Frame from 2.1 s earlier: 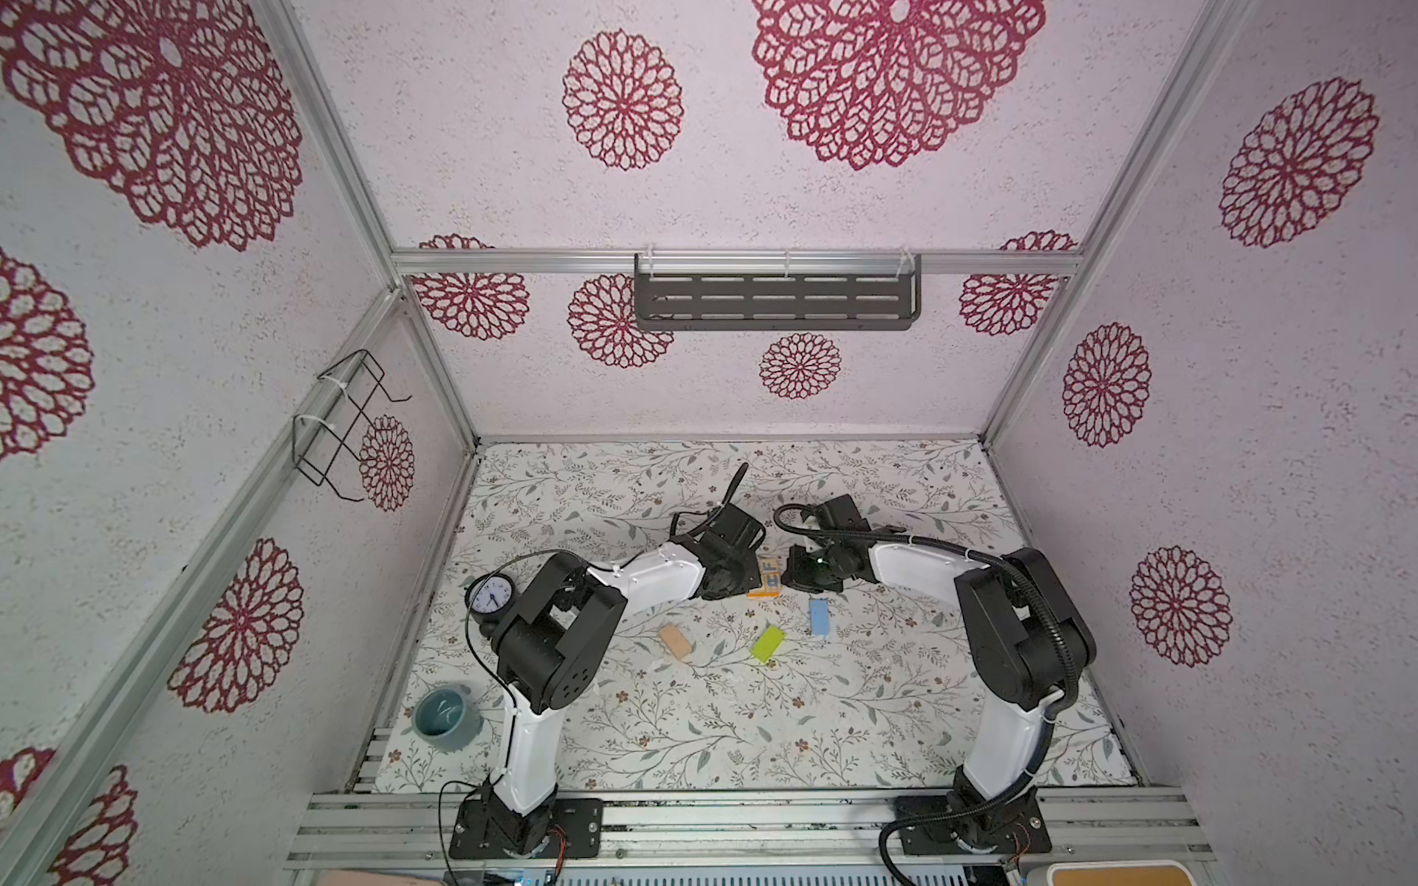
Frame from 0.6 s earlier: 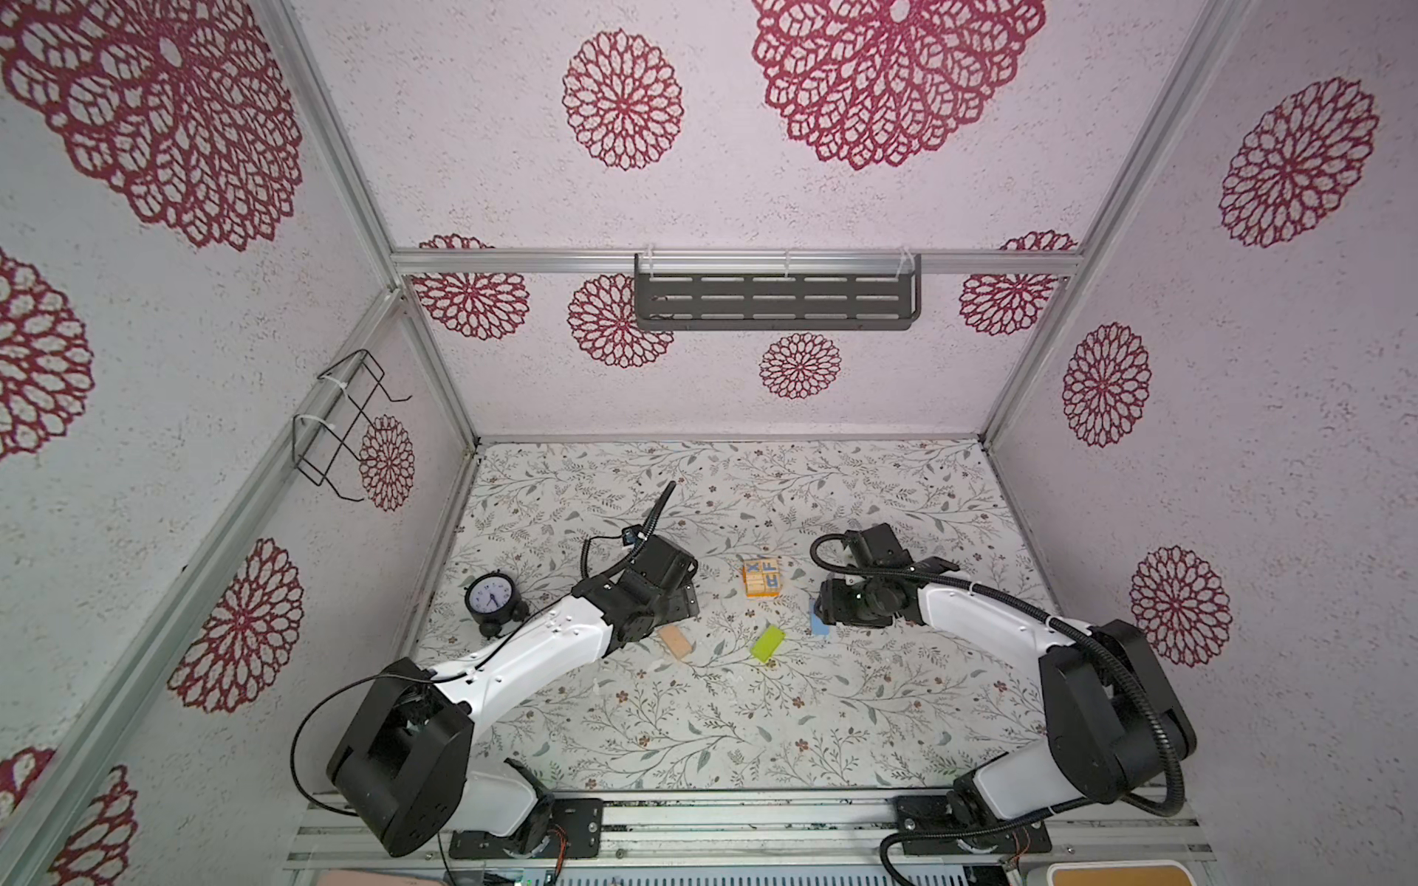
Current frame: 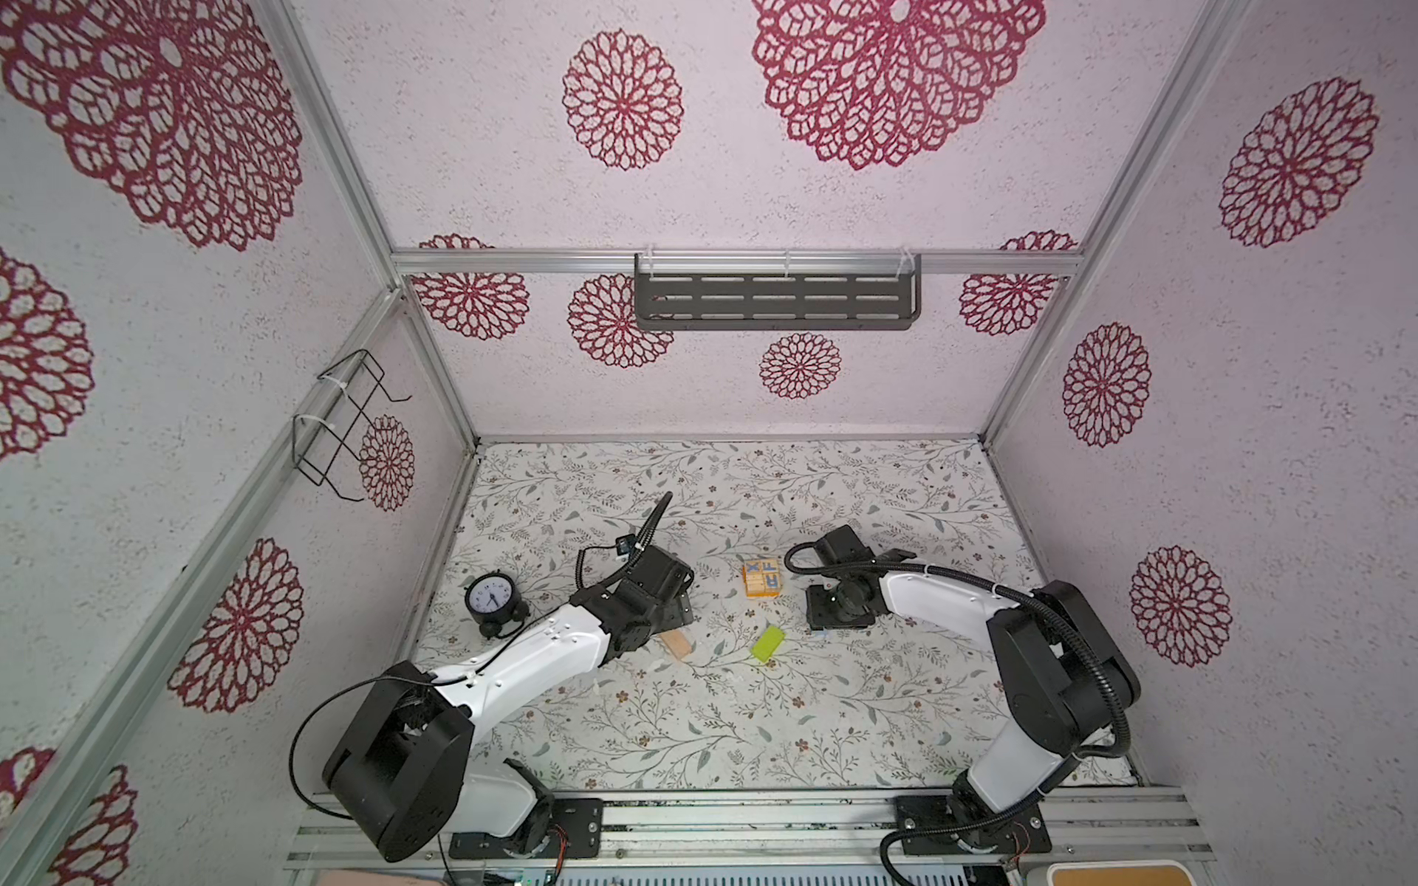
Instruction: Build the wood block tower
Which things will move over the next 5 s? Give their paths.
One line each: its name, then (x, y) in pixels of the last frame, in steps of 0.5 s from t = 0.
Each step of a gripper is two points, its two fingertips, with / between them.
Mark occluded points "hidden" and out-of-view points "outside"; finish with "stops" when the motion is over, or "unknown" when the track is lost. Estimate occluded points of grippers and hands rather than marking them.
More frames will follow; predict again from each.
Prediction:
blue block: hidden (819, 612) (813, 591) (780, 570) (763, 574) stops
robot's right gripper: (807, 617)/(832, 617) (806, 615)/(820, 614) (798, 588)/(812, 587) (764, 563)/(778, 561) (746, 565)/(759, 563) (745, 570)/(759, 568) (746, 571)/(759, 569) (745, 573)/(759, 571) (745, 570)/(758, 569) (743, 570)/(761, 568) (743, 565)/(768, 562)

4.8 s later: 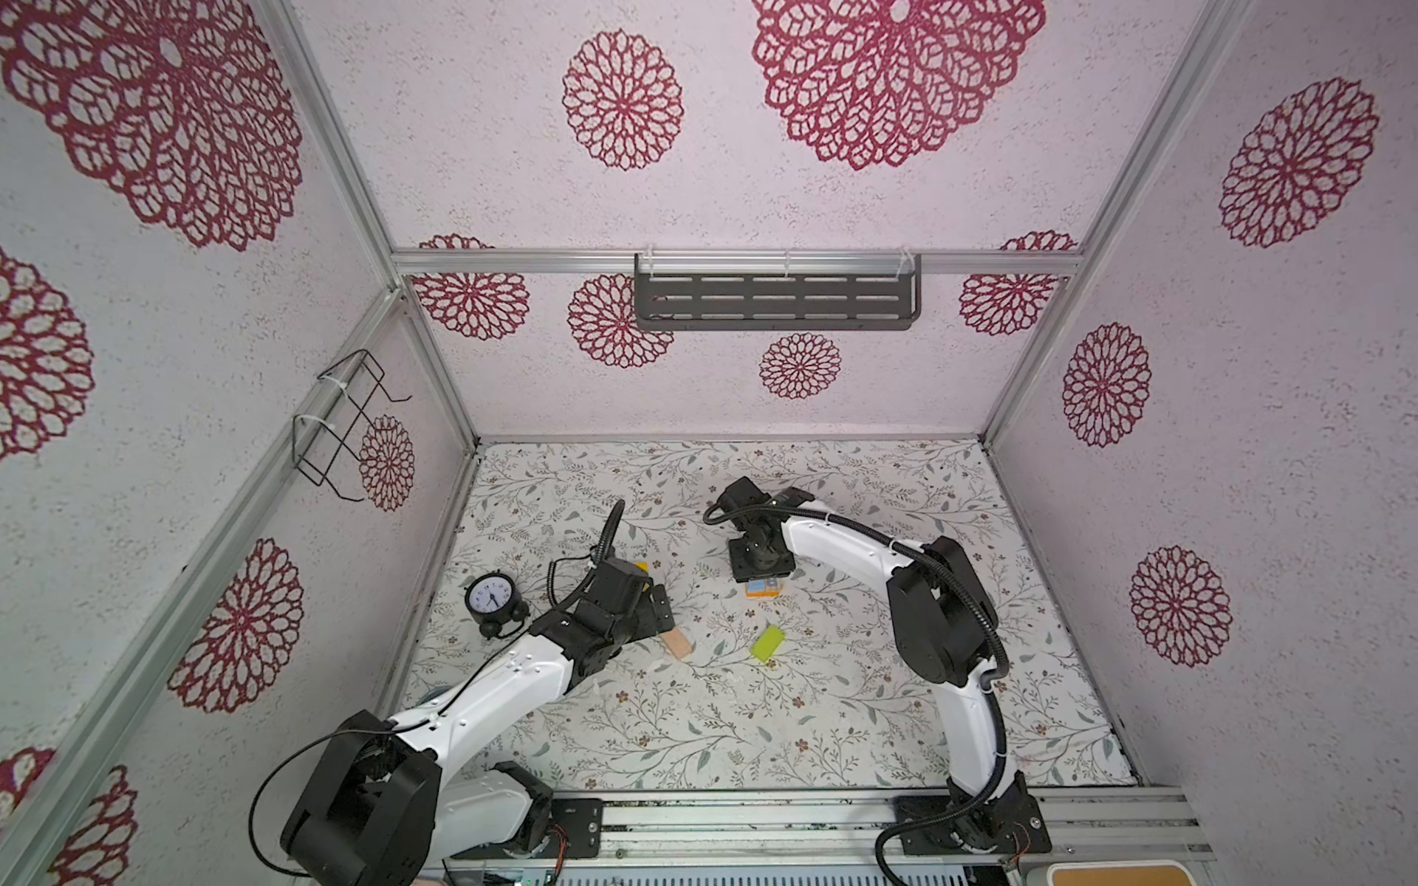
lime green block: (767, 642) (767, 642) (767, 642) (767, 642) (769, 645) hidden hidden (795, 647) stops
robot's left gripper: (614, 617)/(666, 602) (629, 619)/(677, 610) (703, 623)/(739, 628) (743, 632)/(767, 639) (743, 647)/(744, 647) (761, 648)/(762, 648) (778, 655)/(780, 655) (701, 614)/(736, 615) (626, 647)/(674, 640) stops
robot's right gripper: (740, 569)/(764, 567) (765, 563)/(790, 561) (838, 598)/(863, 600) (864, 601)/(889, 607) (862, 598)/(881, 602) (863, 597)/(883, 601) (865, 598)/(885, 602) (838, 613)/(858, 615) (788, 624)/(807, 624) (780, 634)/(800, 632) (780, 640)/(803, 638)

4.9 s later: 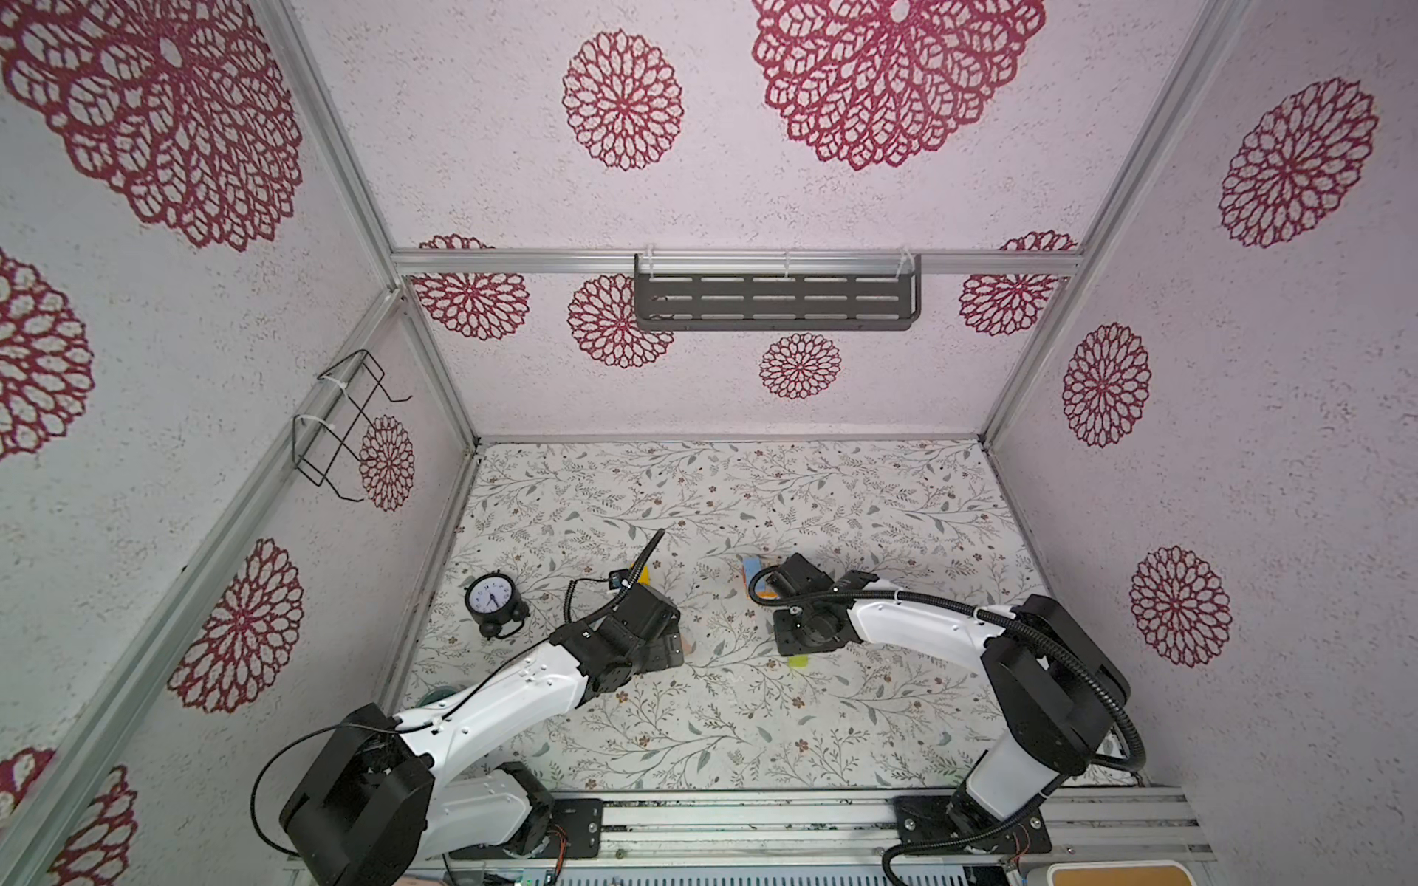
lime green block: (795, 647) (795, 647) (795, 641) (787, 598) (784, 573) (775, 572) stops
robot's left gripper: (616, 650)/(672, 639) (615, 650)/(671, 640) (615, 644)/(671, 634) (622, 616)/(677, 606) (623, 594)/(676, 583) stops
robot's right gripper: (779, 639)/(802, 638) (781, 643)/(802, 641) (786, 641)/(802, 639) (772, 584)/(787, 582) (772, 560)/(787, 558) (763, 561)/(778, 560) stops

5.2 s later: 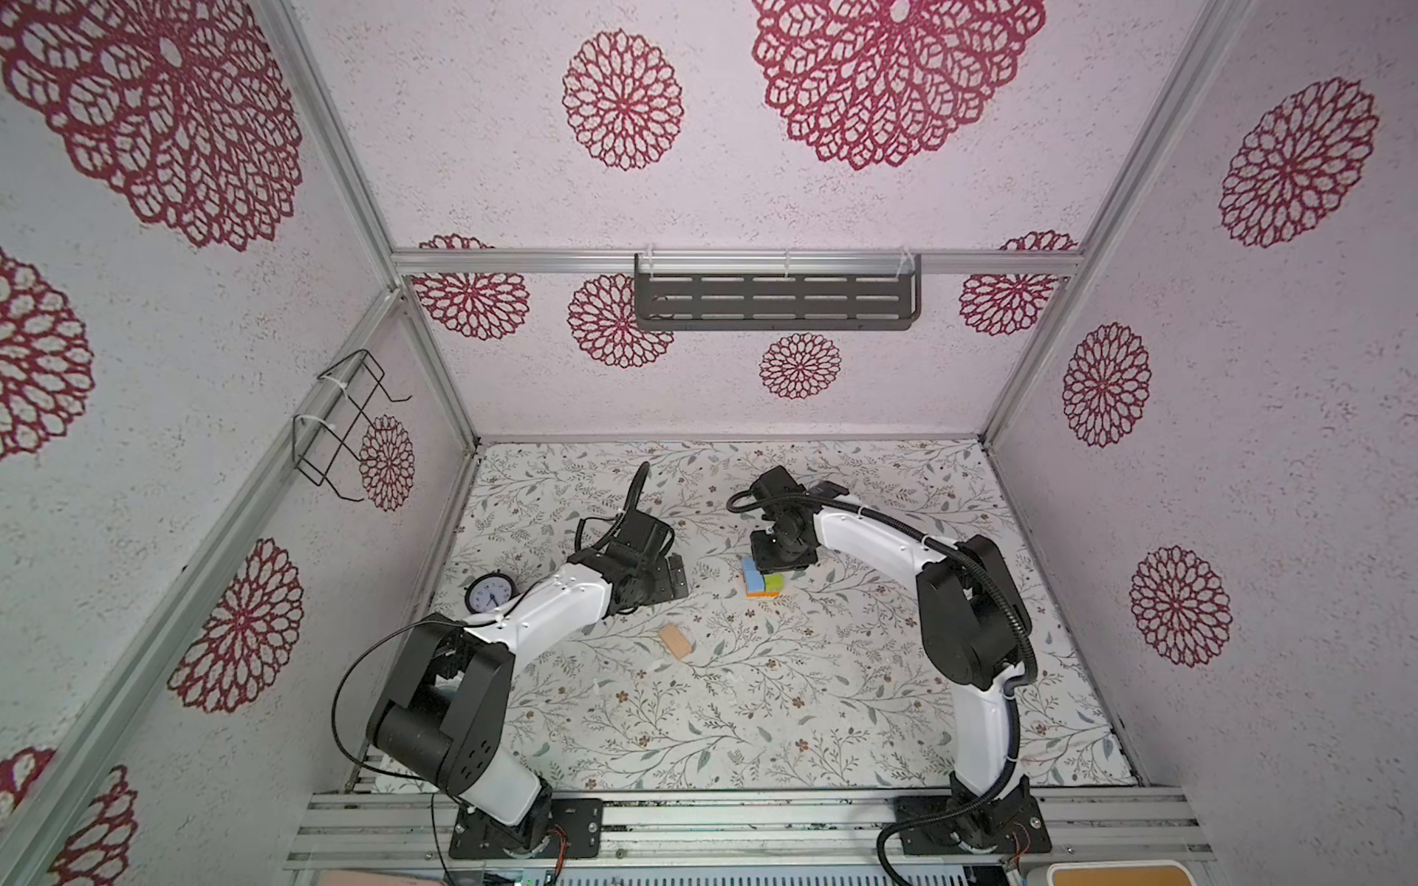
robot's left gripper: (625, 593)/(677, 581) (655, 621)/(657, 620) (662, 645)/(663, 645) (670, 655)/(671, 655) (685, 643)/(687, 643) (650, 633)/(696, 629) (648, 626)/(700, 623) (652, 631)/(699, 630) stops
robot's right gripper: (759, 562)/(778, 561) (768, 553)/(786, 551) (779, 565)/(798, 564) (781, 560)/(800, 559) (785, 559)/(805, 558) (787, 558)/(811, 556) (791, 564)/(833, 562) (801, 561)/(853, 562) stops

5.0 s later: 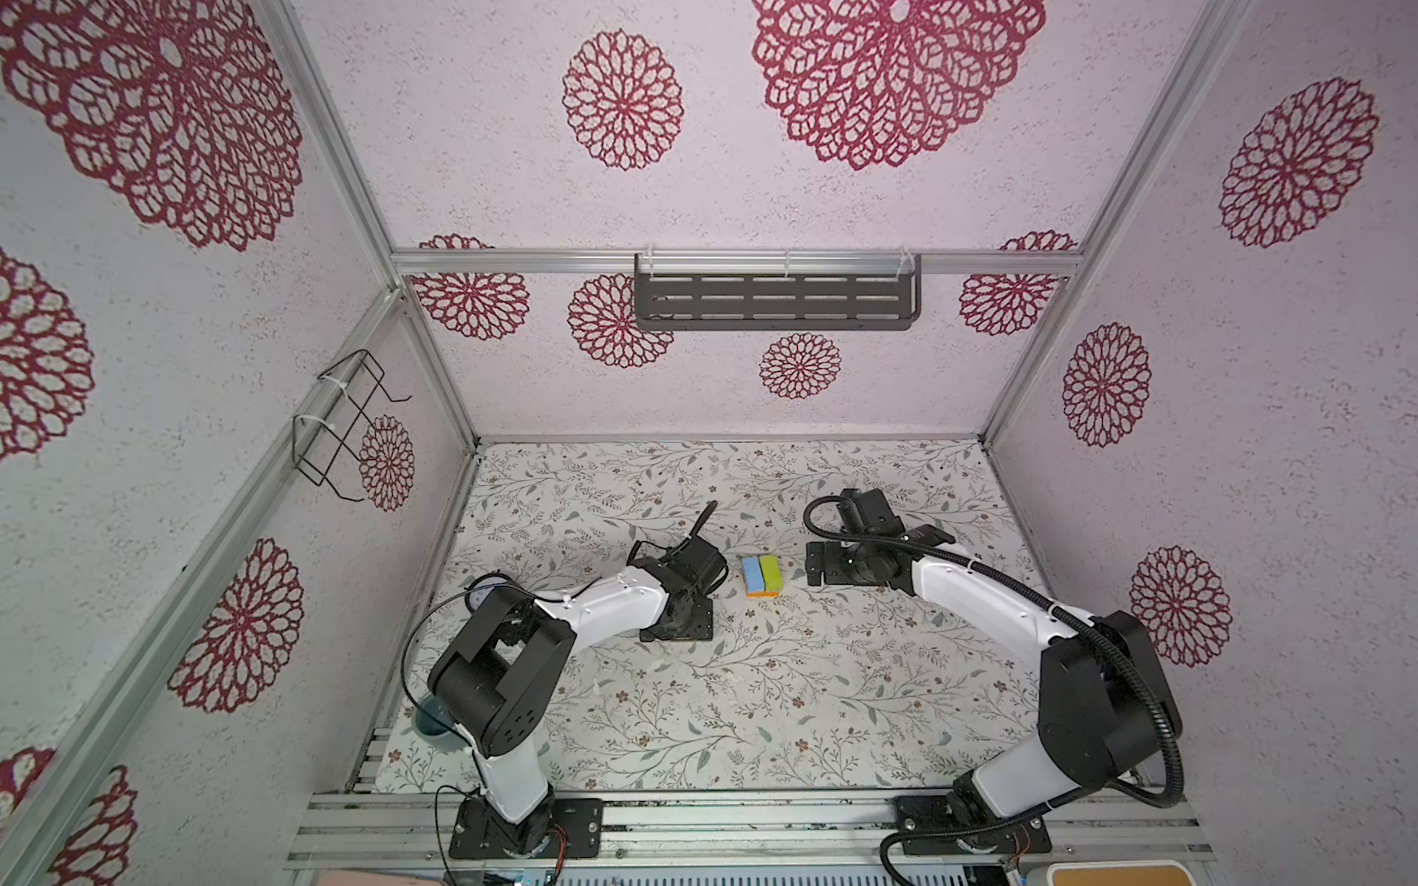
robot's left gripper: (660, 629)/(700, 628) (668, 628)/(694, 627) (661, 622)/(706, 621) (663, 627)/(710, 627) (670, 629)/(705, 629) (672, 625)/(711, 625) (669, 625)/(714, 624) (671, 628)/(723, 624) (680, 632)/(725, 628) (687, 635)/(722, 632) (696, 616)/(730, 613)

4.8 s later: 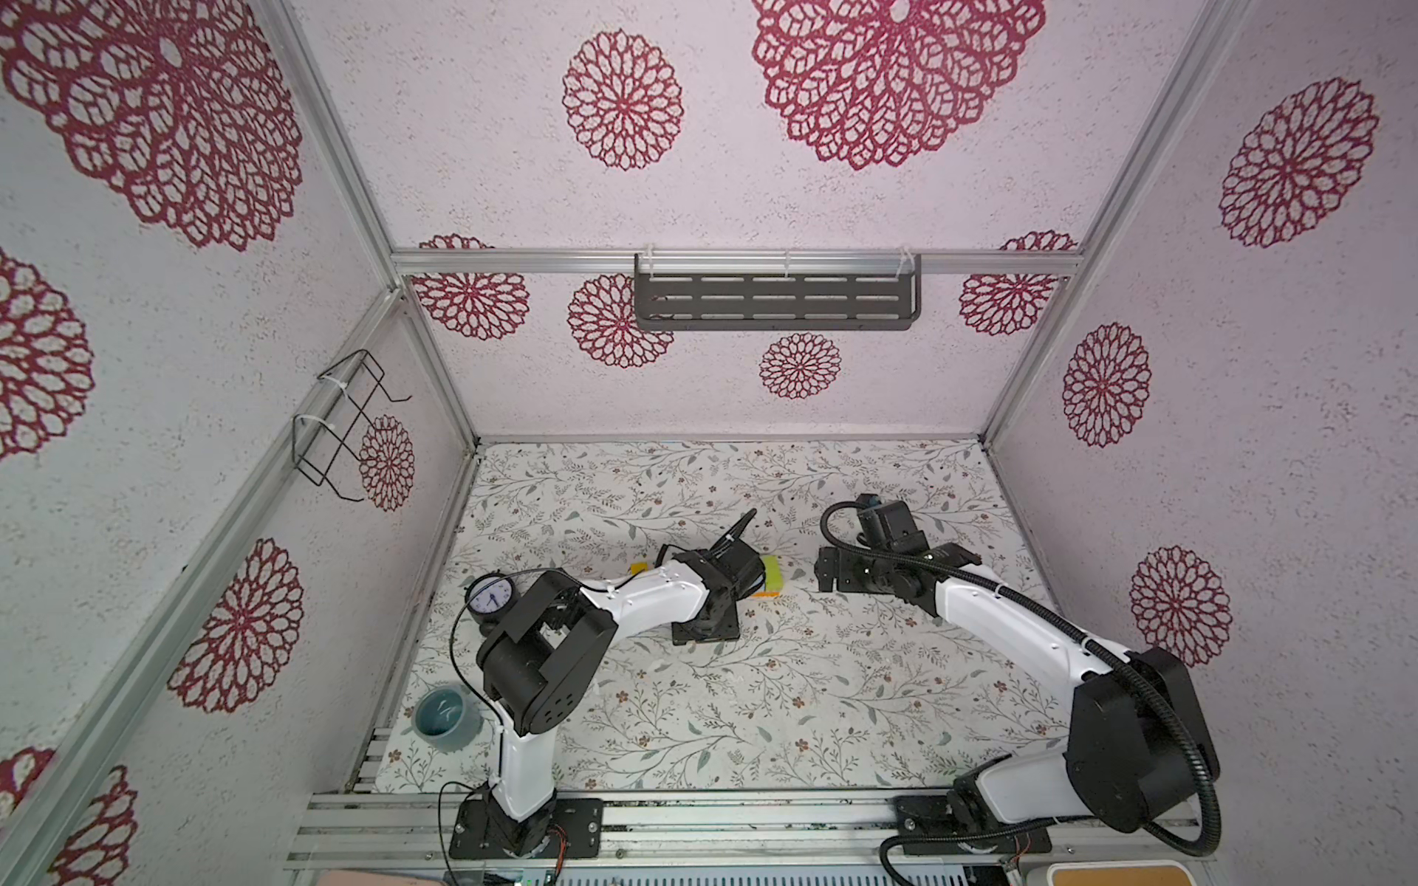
robot's left gripper: (688, 634)/(722, 631) (707, 578)/(742, 575) (723, 560)/(757, 557) (742, 556)/(776, 553) (749, 563)/(783, 561) (747, 568)/(780, 566) (738, 564)/(788, 560) (677, 550)/(728, 542) (622, 576)/(669, 564) (618, 581)/(659, 569) (627, 583)/(656, 574)

